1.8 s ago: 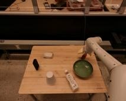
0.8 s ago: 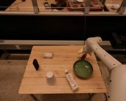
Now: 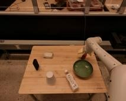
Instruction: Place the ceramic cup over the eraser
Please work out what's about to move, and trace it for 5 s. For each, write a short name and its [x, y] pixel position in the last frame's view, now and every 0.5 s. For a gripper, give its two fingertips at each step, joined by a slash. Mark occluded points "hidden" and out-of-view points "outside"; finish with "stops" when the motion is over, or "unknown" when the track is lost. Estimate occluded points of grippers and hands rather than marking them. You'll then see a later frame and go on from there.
white ceramic cup: [51, 78] [51, 78] [51, 78] [51, 78] [51, 78] [51, 78] [51, 78] [52, 78] [54, 77] stops
robot's right gripper: [89, 55]/[78, 54] [87, 55]/[76, 54] [80, 56]/[69, 58] [73, 59]/[62, 64] [72, 59]/[62, 65] [66, 60]/[57, 69] [57, 63]/[49, 74] [54, 64]/[46, 75] [56, 65]/[48, 75] [57, 66]/[49, 77] [58, 68]/[50, 79]

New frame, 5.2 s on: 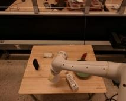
white ceramic cup: [55, 77] [54, 77] [53, 74] [50, 62] [45, 55] [40, 55] [37, 57] [35, 59] [36, 61] [37, 65] [36, 67]
robot's right gripper: [58, 69]/[50, 79] [55, 72]/[51, 77] [52, 70]/[52, 71] [49, 58]/[49, 59] [45, 52]/[44, 52] [40, 51]/[40, 52] [37, 54]/[36, 54] [34, 55]/[34, 56] [34, 58]/[33, 58] [36, 61]/[33, 65] [37, 61]/[30, 69]

